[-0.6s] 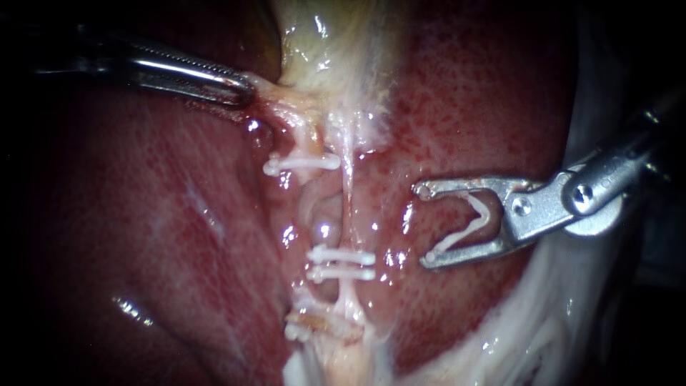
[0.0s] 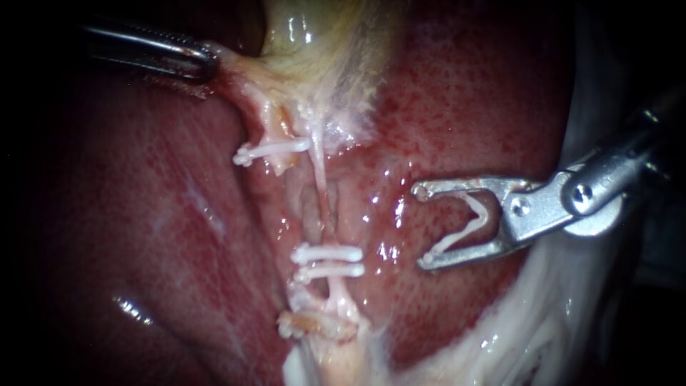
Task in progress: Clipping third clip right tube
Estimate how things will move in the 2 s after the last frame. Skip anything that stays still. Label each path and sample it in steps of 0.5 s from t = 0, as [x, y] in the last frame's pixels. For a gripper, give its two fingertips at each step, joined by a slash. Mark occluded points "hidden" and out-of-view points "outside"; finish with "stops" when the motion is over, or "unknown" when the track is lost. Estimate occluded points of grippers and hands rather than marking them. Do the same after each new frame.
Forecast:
white surgical clip: [457, 223] [392, 207] [334, 204] [322, 194] [320, 188]
right gripper: [413, 190]/[419, 263] [358, 178]/[350, 241] [306, 179]/[294, 233] [285, 173]/[279, 220] [283, 180]/[279, 202]

